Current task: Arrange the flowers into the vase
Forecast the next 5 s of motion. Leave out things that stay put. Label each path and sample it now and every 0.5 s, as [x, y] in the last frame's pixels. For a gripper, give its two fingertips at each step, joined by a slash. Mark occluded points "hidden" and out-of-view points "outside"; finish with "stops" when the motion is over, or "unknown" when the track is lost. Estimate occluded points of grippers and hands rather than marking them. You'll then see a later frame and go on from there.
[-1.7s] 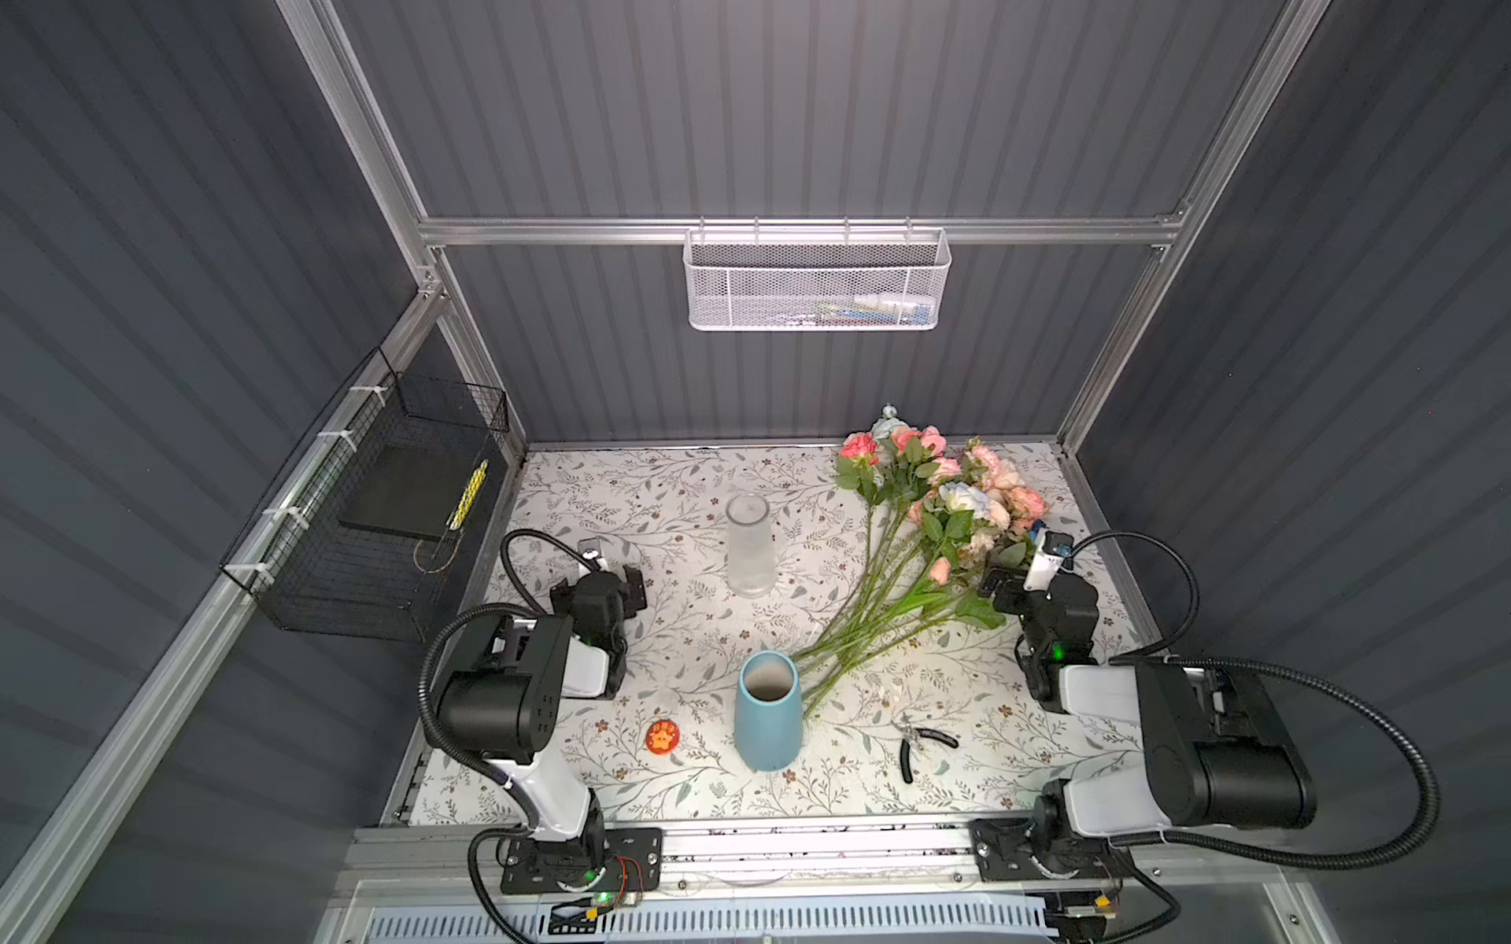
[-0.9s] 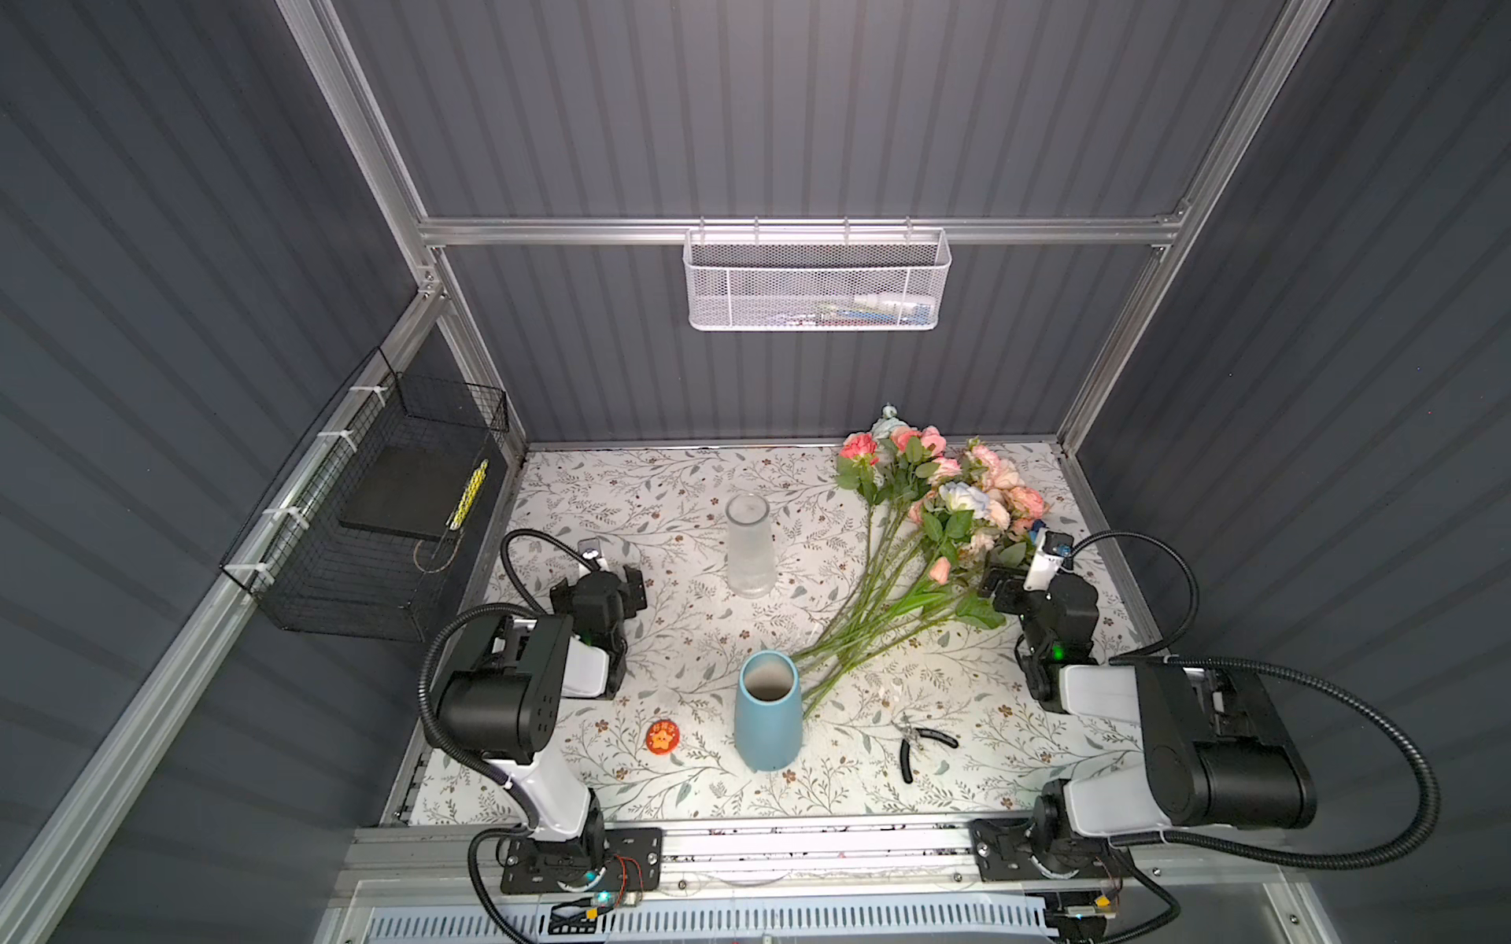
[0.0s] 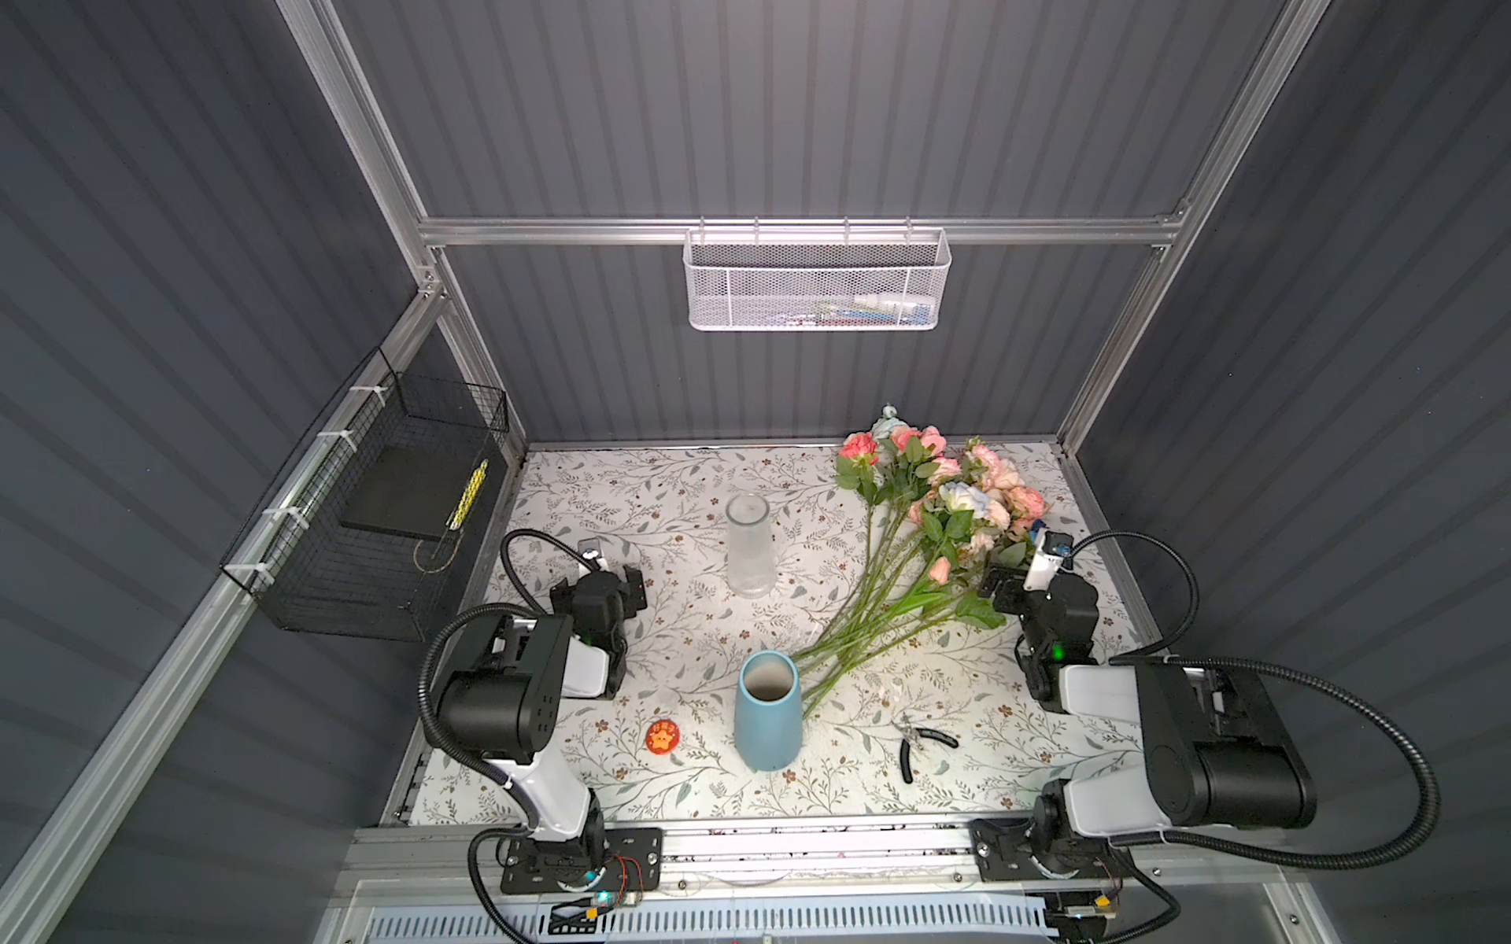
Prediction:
robot's left gripper: [567, 579]/[624, 568] [566, 580]/[622, 569] [561, 578]/[619, 566] [529, 542]/[571, 494] [614, 543]/[657, 506] [631, 583]/[674, 547] [640, 594]/[682, 560] stops
robot's right gripper: [988, 555]/[1044, 563] [990, 555]/[1046, 564] [1012, 529]/[1071, 546] [1055, 540]/[1091, 590] [947, 551]/[986, 588] [879, 597]/[923, 635] [846, 596]/[890, 633] [841, 609]/[888, 644] [838, 621]/[883, 652] [833, 629]/[883, 657] [825, 618]/[874, 646]

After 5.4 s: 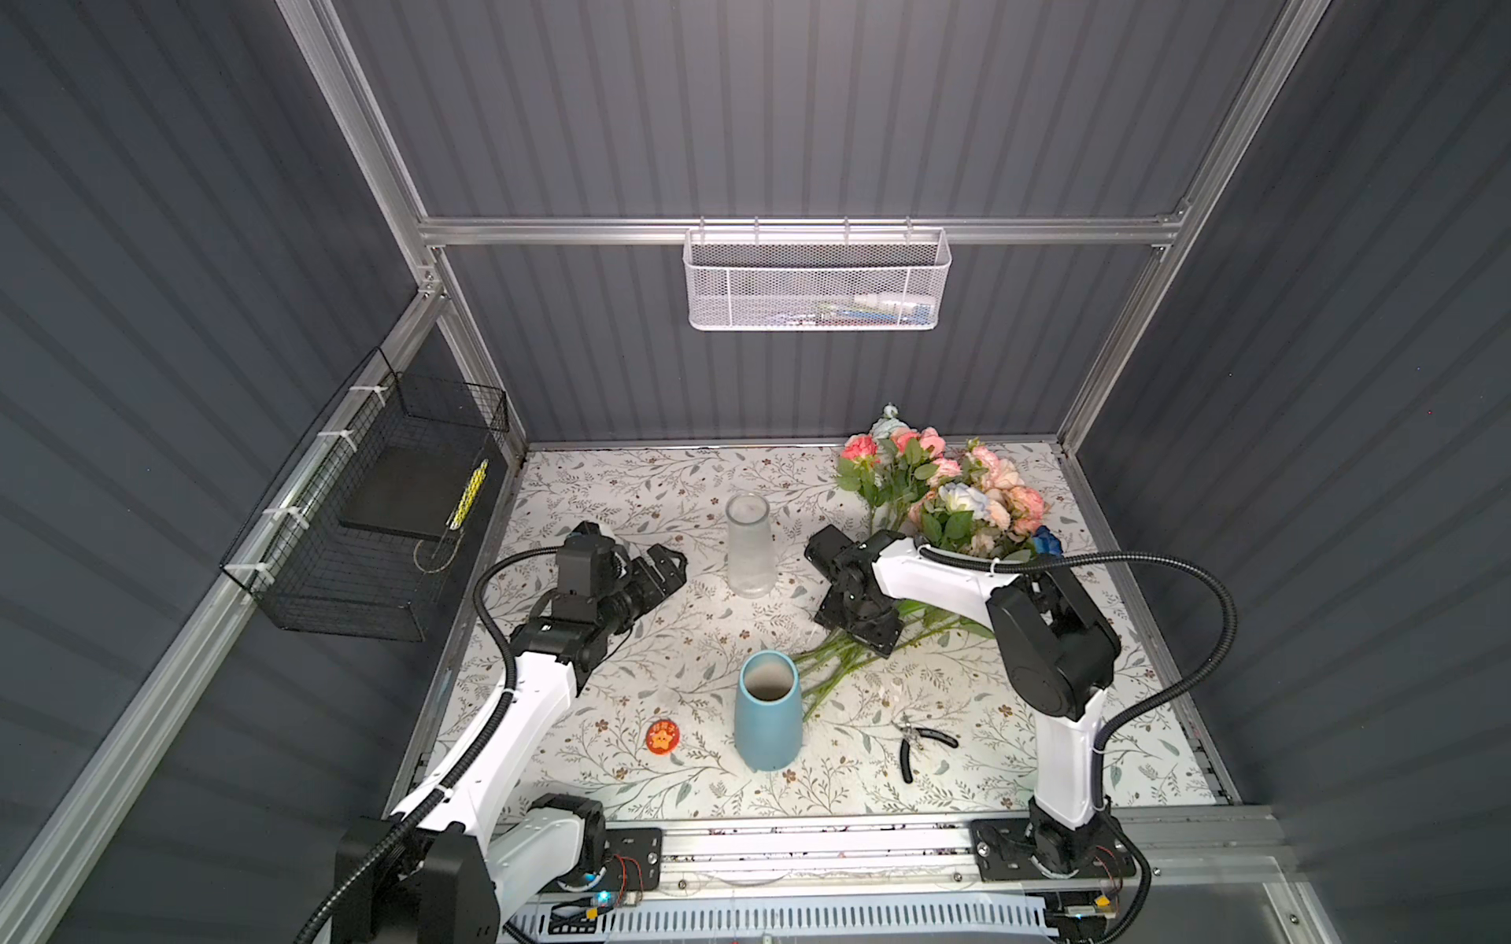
cream white rose: [940, 623] [950, 621] [970, 615] [973, 606] [973, 604] [973, 604] [985, 605] [994, 568] [883, 491] [772, 413] [751, 533]
robot's right gripper: [834, 630]/[877, 652] [859, 640]/[891, 651] [889, 644]/[904, 644] [881, 649]/[923, 645] [921, 633]/[958, 652] [938, 641]/[965, 664] [960, 646]/[961, 646] [1039, 572]/[1041, 573] [890, 455]/[892, 455] [759, 492]/[760, 491] [743, 588]/[763, 572]

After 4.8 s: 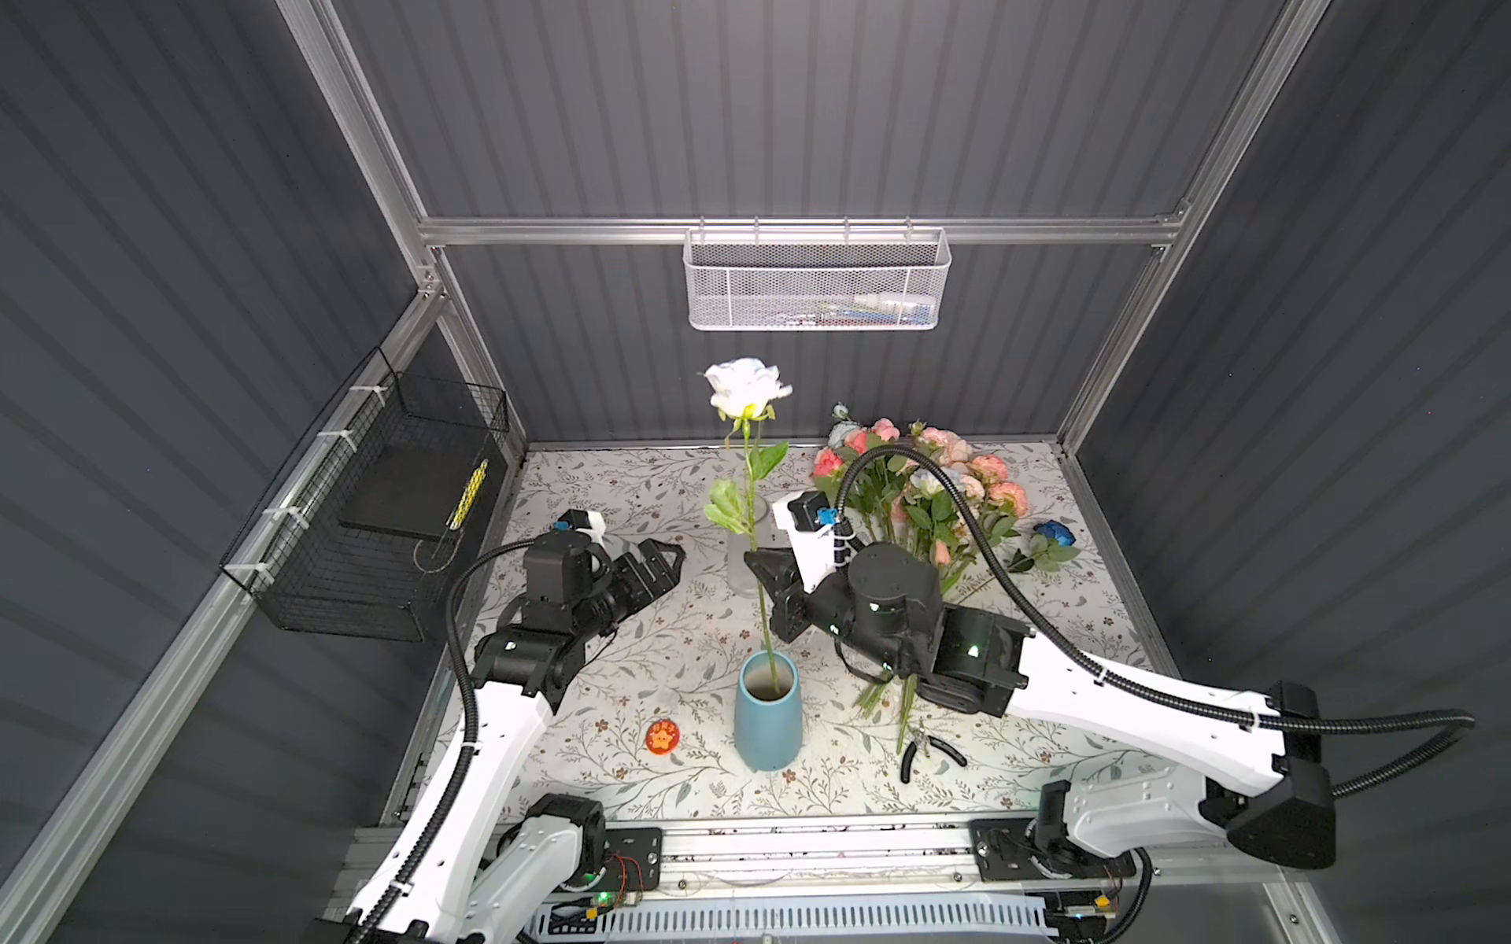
cream white rose: [751, 496] [751, 590] stops
large bluish white rose: [918, 557] [918, 557] [918, 557] [918, 557] [921, 557] [964, 495] [916, 396] [811, 430] [719, 481] [724, 520] [737, 549]
robot's left gripper: [636, 582]/[681, 551] [645, 592]/[687, 563] [654, 625]/[695, 595] [657, 638]/[698, 607] [659, 640]/[699, 610] [661, 641]/[701, 610] [652, 615]/[694, 585] [646, 622]/[689, 591] [646, 621]/[689, 592] [654, 622]/[691, 596] [667, 643]/[703, 616]
robot's right gripper: [747, 555]/[749, 554] [763, 598]/[806, 569] [881, 601]/[920, 603] [910, 633]/[932, 643] [915, 635]/[916, 636] [942, 597]/[943, 597] [887, 531]/[888, 530] [787, 540]/[789, 538] [760, 609]/[762, 607] [766, 644]/[802, 614] [792, 727]/[839, 677]

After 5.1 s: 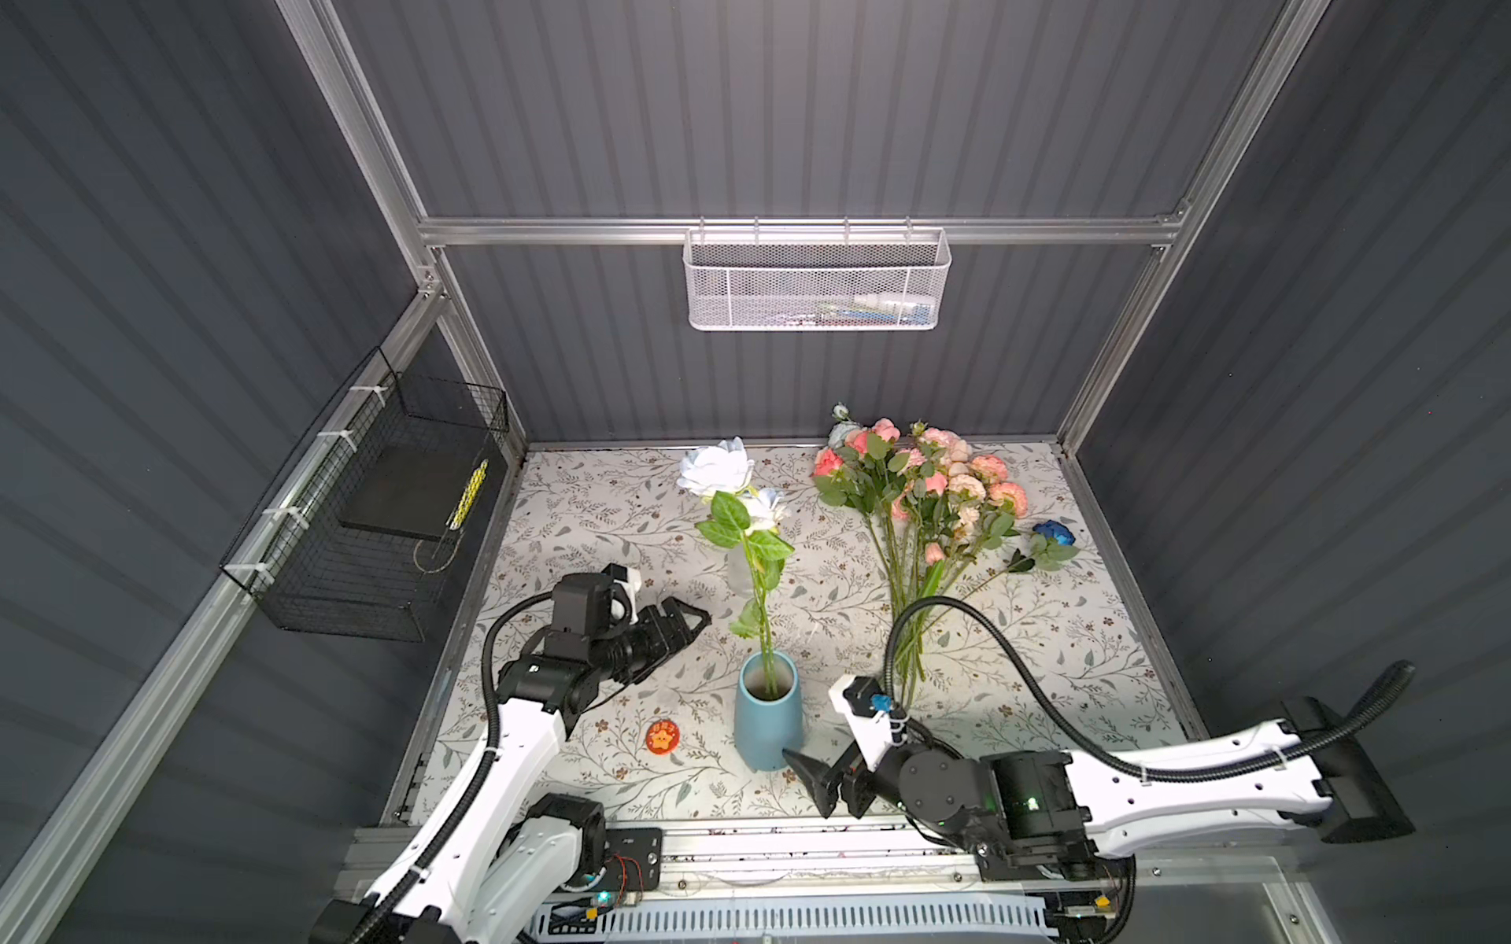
blue ceramic vase: [767, 710] [767, 710] [765, 703] [767, 691] [781, 668] [787, 653] stops
cream white rose: [760, 583] [760, 583] [753, 569] [758, 564] [774, 543] [783, 530] stops
large bluish white rose: [739, 555] [739, 555] [732, 540] [730, 538] [753, 512] [762, 499] stops
robot's left gripper: [674, 644]/[709, 617] [701, 647]/[733, 623] [715, 657]/[745, 636] [732, 650]/[761, 633] [730, 651]/[763, 630] [726, 644]/[762, 622] [664, 626]/[715, 600] [651, 617]/[703, 592] [653, 621]/[706, 598] stops
robot's right gripper: [785, 750]/[832, 697] [766, 773]/[812, 719] [759, 744]/[809, 701] [763, 735]/[815, 696] [771, 714]/[825, 682] [778, 694]/[832, 666] [805, 711]/[863, 683] [934, 596]/[970, 607] [929, 580]/[958, 593] [909, 591]/[933, 602] [915, 600]/[919, 601]

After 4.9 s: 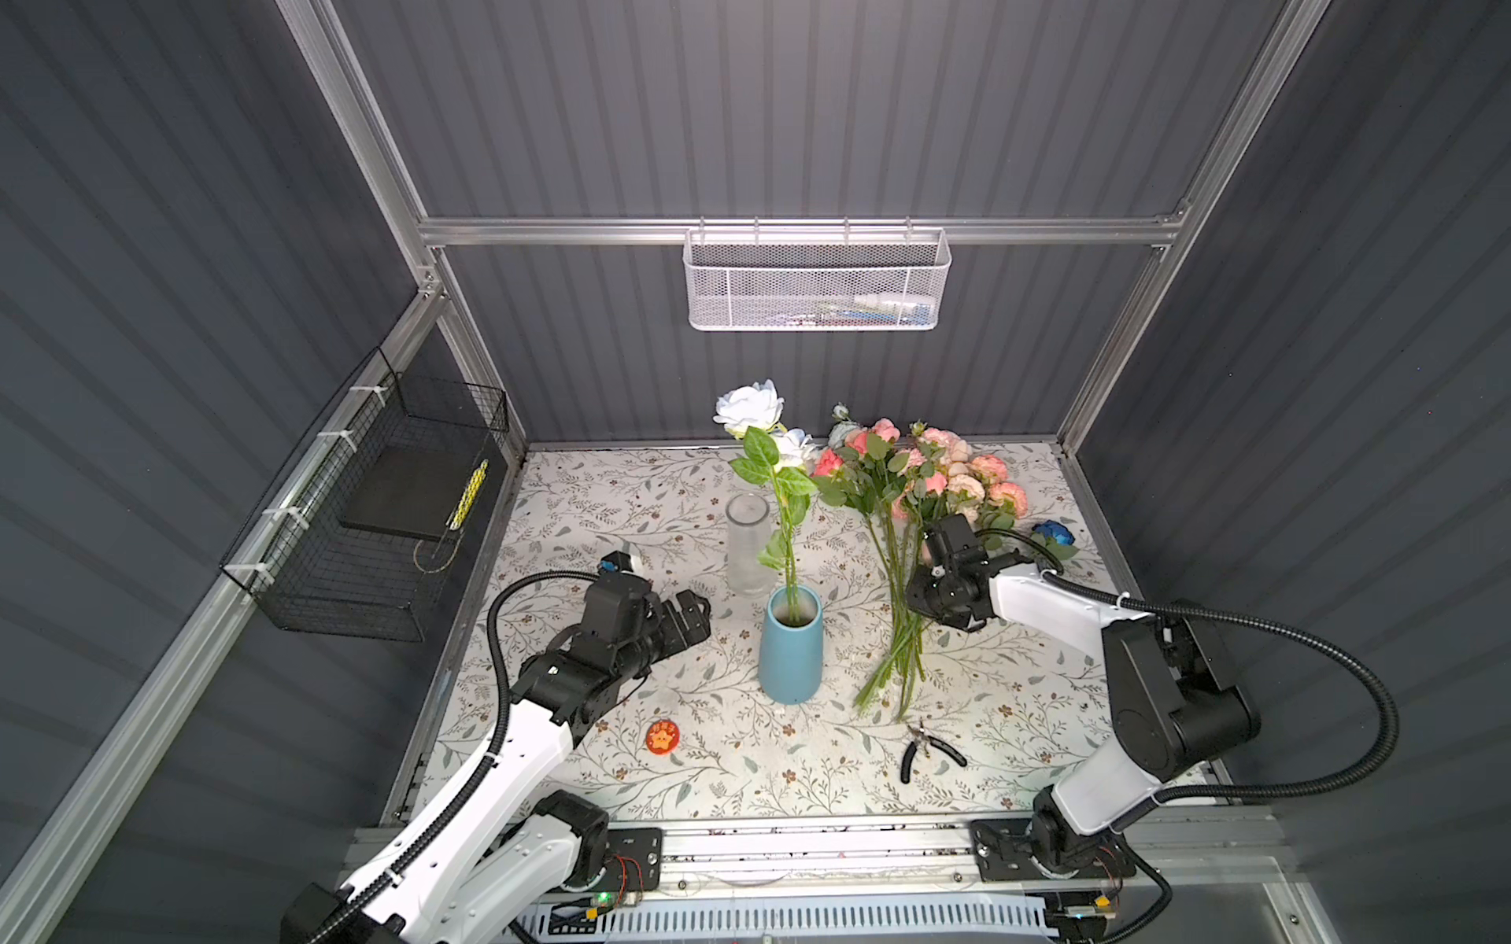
pale pink tulip: [921, 597] [937, 564] [921, 493] [818, 462] [784, 531] [791, 588] stops
blue rose: [994, 581] [994, 581] [994, 581] [994, 581] [994, 581] [994, 581] [994, 581] [994, 581] [994, 579] [1017, 560] [1042, 504]
robot's right gripper: [913, 601]/[922, 605] [931, 573]/[934, 574] [923, 519]/[925, 519] [803, 466]/[805, 465] [777, 548]/[797, 536] [852, 593]/[900, 577] [944, 599]/[974, 614] [957, 602]/[978, 620] [961, 595]/[971, 605] [986, 582]/[987, 582] [1015, 552]/[1017, 553]

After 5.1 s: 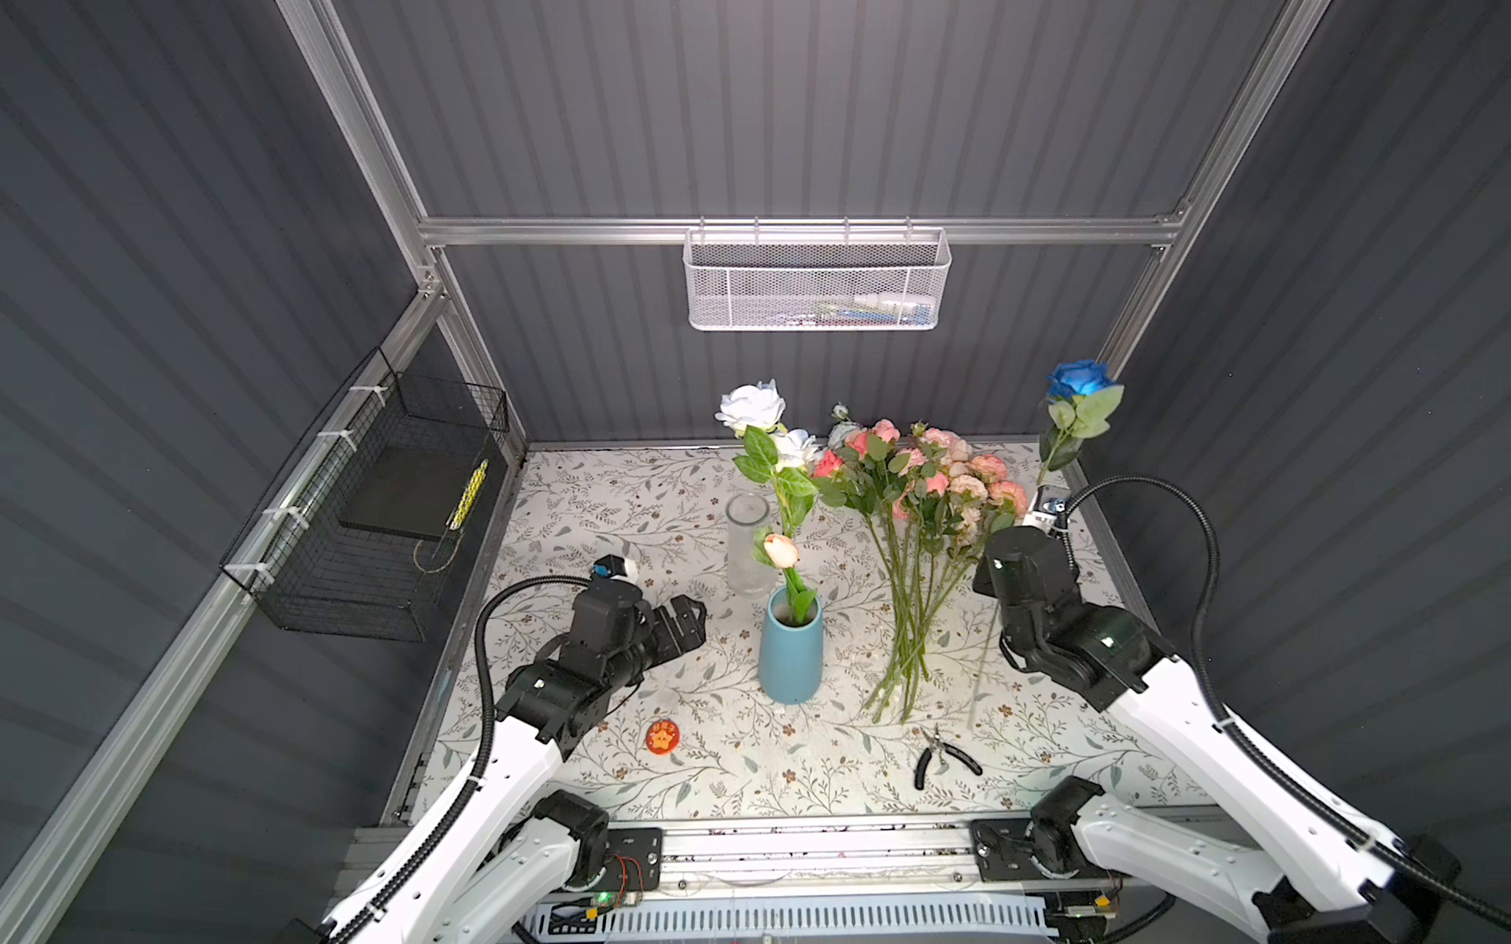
blue rose: [1046, 489] [1022, 359] [843, 307] [793, 387] [744, 467] [722, 491] [701, 514] stops
pink peony spray: [959, 548] [959, 548] [959, 548] [959, 548] [959, 548] [959, 548] [959, 548] [959, 548] [959, 548] [959, 502] [985, 437]
robot's right gripper: [1015, 539]/[1017, 540] [947, 456]/[949, 456] [806, 448]/[808, 447] [745, 468]/[747, 467] [748, 547]/[756, 539] [801, 573]/[846, 544] [930, 567]/[963, 577] [914, 550]/[935, 559] [911, 545]/[920, 548] [927, 528]/[929, 528] [968, 461]/[970, 461]

